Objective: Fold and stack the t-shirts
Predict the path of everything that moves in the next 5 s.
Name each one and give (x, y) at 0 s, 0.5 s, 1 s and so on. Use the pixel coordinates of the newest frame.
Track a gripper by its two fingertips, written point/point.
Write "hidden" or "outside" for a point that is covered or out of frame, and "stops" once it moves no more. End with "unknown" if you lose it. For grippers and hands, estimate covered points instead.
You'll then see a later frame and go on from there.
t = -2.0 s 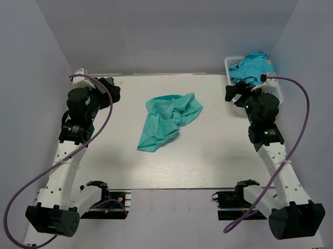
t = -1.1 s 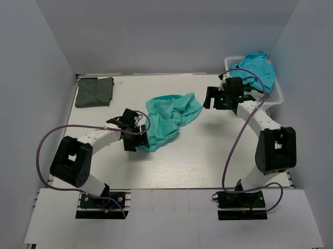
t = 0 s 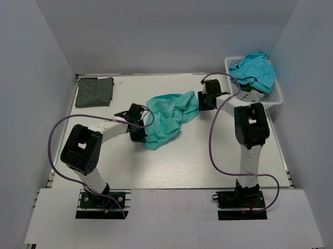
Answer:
teal t-shirt: (169, 117) (168, 111) (172, 108) (172, 102) (175, 128) (175, 141) (174, 140) stops
robot's left gripper: (145, 141)/(145, 141) (143, 116)/(143, 116) (107, 84)/(107, 84) (66, 86)/(66, 86) (59, 89)/(59, 89) (121, 111)/(121, 111) (109, 114)/(122, 106) (101, 120)/(114, 108) (110, 148)/(124, 137) (111, 146)/(125, 135) (111, 142)/(124, 132)
robot's right gripper: (199, 109)/(204, 108) (198, 103)/(198, 103) (231, 72)/(231, 72) (277, 63)/(277, 63) (292, 71)/(292, 71) (220, 102)/(220, 102) (207, 89)/(223, 88) (202, 109)/(218, 107) (185, 160)/(197, 153) (184, 168)/(195, 161) (191, 158)/(191, 158)

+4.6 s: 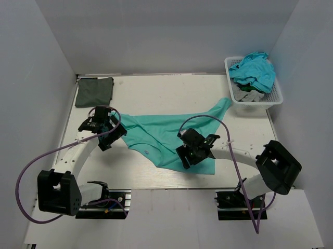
teal t-shirt: (174, 138) (175, 137) (175, 136) (175, 136) (174, 134) (173, 133) (169, 132) (181, 144) (187, 148) (186, 146) (182, 132)
robot's left gripper: (111, 146)/(125, 135) (111, 143)/(124, 132) (111, 144)/(124, 134) (118, 145)/(126, 139) (128, 139)/(128, 139) (122, 134)/(122, 134) (119, 117)/(119, 117) (111, 99)/(118, 95) (142, 146)/(156, 143) (161, 160)/(170, 161) (154, 137)/(154, 137)
robot's right gripper: (184, 166)/(195, 161) (189, 155)/(189, 155) (189, 165)/(199, 160) (192, 172)/(203, 167) (195, 165)/(195, 165) (196, 160)/(196, 160) (196, 137)/(196, 137) (204, 107)/(204, 107) (212, 146)/(212, 146) (214, 153)/(214, 153) (204, 151)/(204, 151)

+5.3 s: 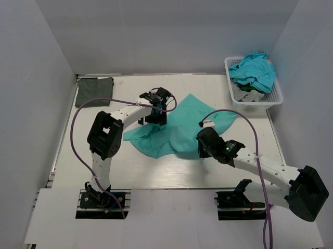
teal t-shirt: (181, 129) (181, 129) (181, 129) (181, 126) (177, 114) (168, 100) (159, 106) (162, 120) (160, 131) (162, 129) (162, 129)
robot's left gripper: (144, 124)/(160, 125) (136, 147)/(153, 146) (146, 150)/(157, 150) (153, 142)/(153, 142) (144, 91)/(144, 91) (119, 66)/(119, 66) (90, 75)/(90, 75) (106, 64)/(106, 64) (142, 100)/(142, 100) (134, 84)/(148, 79) (136, 94)/(151, 89)
robot's right gripper: (199, 150)/(199, 150) (199, 151)/(199, 151) (199, 152)/(199, 152) (200, 145)/(200, 145) (219, 107)/(219, 107) (240, 76)/(240, 76) (262, 79)/(262, 79) (248, 74)/(248, 74) (202, 94)/(202, 94) (192, 86)/(206, 85) (182, 107)/(196, 103)

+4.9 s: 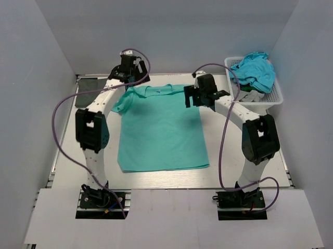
teal t-shirt: (162, 129) (162, 130) (166, 135) (163, 135) (160, 134) (157, 133) (157, 133) (158, 134) (158, 134) (161, 129) (165, 116)
robot's left gripper: (133, 84)/(148, 79) (138, 138)/(152, 131) (141, 131)/(154, 124) (146, 111)/(159, 106) (130, 111)/(145, 106) (119, 125)/(133, 118) (112, 131)/(125, 123) (113, 130)/(127, 122) (113, 113)/(127, 106) (118, 117)/(132, 111) (123, 105)/(136, 98)
robot's right gripper: (186, 103)/(200, 100) (174, 108)/(187, 105) (187, 138)/(201, 135) (181, 160)/(193, 152) (181, 137)/(196, 130) (189, 135)/(203, 130) (210, 139)/(226, 137) (207, 129)/(223, 129) (194, 132)/(208, 131) (197, 117)/(211, 118) (199, 100)/(213, 100)

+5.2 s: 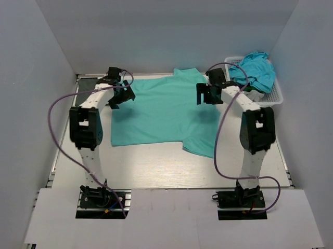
teal t-shirt: (166, 110) (166, 110) (166, 110) (166, 110) (166, 110) (168, 113) (171, 120) (171, 118) (172, 113) stops
robot's left gripper: (119, 107)/(132, 100) (106, 145)/(119, 133) (110, 153)/(116, 145) (113, 147)/(115, 144) (114, 145)/(114, 145) (116, 145)/(116, 145) (118, 154)/(118, 154) (119, 139)/(119, 139) (120, 121)/(120, 121) (121, 120)/(122, 118) (113, 118)/(125, 108)
robot's right gripper: (198, 103)/(212, 103) (205, 133)/(220, 135) (207, 148)/(223, 151) (205, 158)/(220, 160) (200, 157)/(215, 158) (208, 155)/(208, 155) (212, 165)/(212, 165) (209, 145)/(209, 145) (209, 120)/(209, 120) (205, 105)/(207, 105) (204, 110)/(220, 112)

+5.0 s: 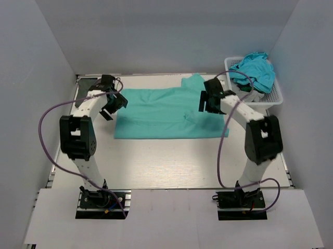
teal t-shirt: (172, 110) (172, 117) (170, 130) (169, 137) (169, 137) (169, 137) (168, 139) (168, 147) stops
robot's left gripper: (113, 119)/(125, 108) (121, 131)/(132, 120) (113, 158)/(126, 147) (109, 117)/(120, 106) (113, 113)/(118, 110) (117, 111)/(117, 111) (115, 118)/(115, 118) (110, 134)/(110, 134) (104, 146)/(113, 138) (106, 132)/(118, 120) (109, 131)/(121, 120)
robot's right gripper: (204, 110)/(220, 112) (202, 124)/(217, 126) (205, 153)/(220, 155) (192, 99)/(207, 101) (188, 91)/(201, 91) (195, 93)/(195, 93) (203, 94)/(203, 94) (212, 125)/(212, 125) (207, 148)/(213, 148) (192, 137)/(205, 136) (179, 153)/(188, 149)

